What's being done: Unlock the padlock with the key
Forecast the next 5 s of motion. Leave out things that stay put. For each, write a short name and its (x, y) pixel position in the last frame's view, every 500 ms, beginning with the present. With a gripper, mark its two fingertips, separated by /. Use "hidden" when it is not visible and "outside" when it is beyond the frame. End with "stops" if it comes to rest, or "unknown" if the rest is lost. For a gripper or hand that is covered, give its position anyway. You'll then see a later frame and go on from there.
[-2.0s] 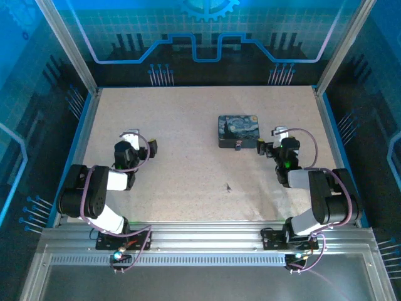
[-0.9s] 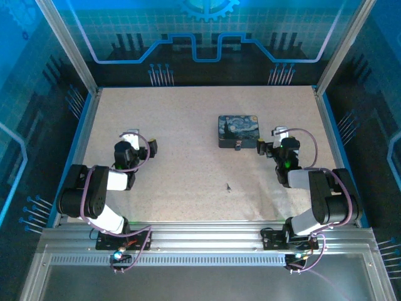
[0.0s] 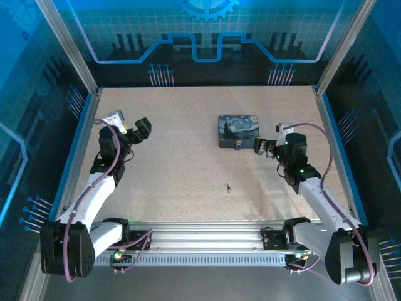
small silver key: (229, 187) (229, 187) hidden hidden hidden hidden hidden hidden hidden (209, 151) (209, 151)
robot's left gripper: (126, 127)/(145, 119) (168, 150)/(184, 143) (179, 155)/(194, 149) (179, 154)/(194, 148) (179, 154)/(194, 148) (179, 154)/(194, 148) (178, 156)/(194, 149) (188, 150)/(200, 142) (201, 150)/(206, 135) (213, 159)/(214, 143) (212, 155)/(212, 144)
robot's right gripper: (258, 139)/(280, 139) (233, 174)/(249, 172) (229, 190)/(239, 189) (225, 189)/(233, 189) (227, 191)/(232, 190) (230, 190)/(231, 190) (230, 189)/(230, 189) (225, 174)/(226, 174) (218, 159)/(219, 159) (210, 151)/(210, 150) (209, 152)/(210, 152)

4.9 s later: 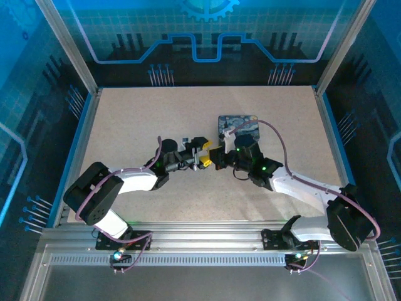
small silver key: (209, 151) (211, 152) (212, 152) (211, 150) (210, 142) (210, 133) (211, 132) (211, 132) (211, 132) (212, 134) (221, 140)
robot's left gripper: (213, 156)/(212, 143) (211, 152)/(211, 147) (211, 150)/(211, 148) (212, 150)/(211, 149) (209, 134)/(209, 133) (212, 125)/(212, 125) (213, 125)/(213, 125) (213, 125)/(213, 125) (213, 125)/(213, 125) (210, 125)/(212, 124) (199, 129)/(208, 126)
robot's right gripper: (209, 151)/(209, 151) (211, 154)/(211, 154) (212, 155)/(212, 155) (213, 156)/(213, 156) (218, 149)/(225, 147) (216, 139)/(219, 137) (214, 134)/(216, 132) (212, 133)/(213, 133) (212, 133)/(213, 133) (215, 136)/(215, 136) (223, 143)/(224, 143)

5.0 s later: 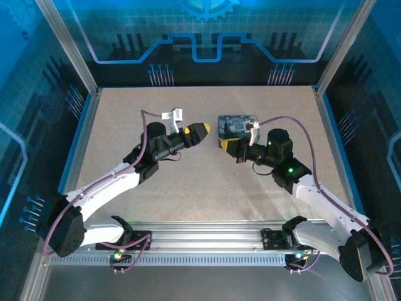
Starry Night tin box: (239, 131) (239, 131) (239, 131) (239, 131) (239, 131) (230, 135) (222, 137) stops
small padlock: hidden hidden hidden hidden hidden (222, 151) (215, 151) (214, 151) (214, 151) hidden hidden
robot's left gripper: (199, 129)/(208, 126) (201, 133)/(216, 126) (208, 140)/(223, 133) (209, 142)/(224, 135) (207, 143)/(222, 136) (193, 143)/(207, 135) (184, 143)/(199, 135) (177, 138)/(193, 132) (188, 148)/(203, 147) (199, 154)/(212, 155) (207, 151)/(219, 153)
robot's right gripper: (223, 143)/(223, 143) (228, 147)/(229, 147) (229, 148)/(229, 148) (229, 148)/(230, 148) (229, 147)/(229, 147) (229, 147)/(229, 147) (229, 148)/(229, 148) (227, 143)/(227, 143) (221, 133)/(221, 133) (222, 136)/(222, 136) (222, 137)/(223, 137)

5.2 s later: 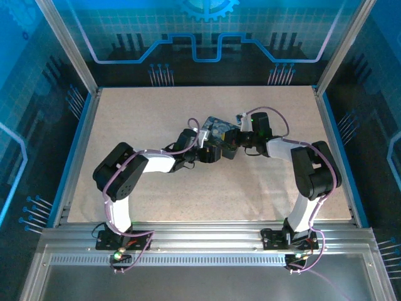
small silver key: (222, 135) (222, 135) (222, 135) (222, 135) (222, 137) (224, 149) (227, 165) (228, 173) (226, 171) (225, 169) (224, 168)
Starry Night tin box: (220, 137) (221, 137) (221, 137) (222, 137) (222, 136) (222, 140) (221, 144) (220, 147) stops
robot's left gripper: (208, 151)/(220, 153) (211, 150)/(221, 153) (212, 152)/(219, 154) (212, 151)/(219, 153) (215, 152)/(218, 153) (215, 155)/(218, 156) (214, 163)/(218, 163) stops
robot's right gripper: (223, 137)/(223, 138) (223, 137)/(223, 138) (223, 137)/(223, 138) (223, 137)/(223, 138) (223, 137)/(223, 137) (231, 137)/(231, 137) (232, 165)/(233, 165) (227, 176)/(227, 176) (225, 174)/(225, 174) (224, 171)/(224, 171) (224, 170)/(224, 170)

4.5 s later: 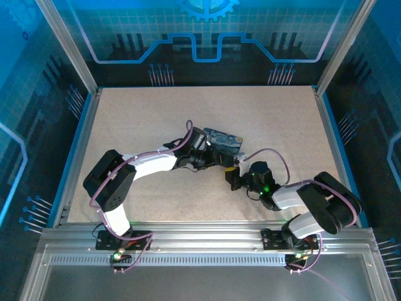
small silver key: (225, 169) (224, 168) (223, 167) (222, 166) (222, 165) (222, 164) (220, 161) stops
Starry Night tin box: (220, 147) (220, 147) (220, 147) (220, 147) (220, 147) (219, 146) (218, 144) (217, 143) stops
robot's right gripper: (224, 171)/(224, 171) (224, 170)/(224, 170) (224, 168)/(224, 168) (223, 168)/(223, 168) (223, 167)/(223, 167) (223, 165)/(223, 165) (221, 161)/(221, 161) (220, 161)/(221, 161) stops

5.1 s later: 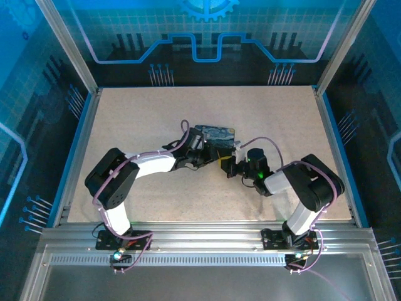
small silver key: (218, 159) (218, 160) (217, 162) (214, 164) (214, 164) (214, 164) (215, 164) (216, 164) (215, 166) (215, 166) hidden
robot's left gripper: (215, 160)/(218, 158) (212, 166)/(218, 163) (203, 168)/(212, 163) (203, 169)/(209, 163) (205, 168)/(209, 161) (208, 167)/(211, 161) (211, 163)/(211, 161) stops
robot's right gripper: (219, 160)/(219, 159) (218, 165)/(219, 165) (219, 164)/(219, 164) (216, 165)/(216, 165) (215, 167)/(215, 167) (215, 167)/(215, 167) (215, 166)/(215, 166) (216, 166)/(219, 166) (223, 160)/(231, 158) (221, 165)/(235, 149) (216, 175)/(224, 155)

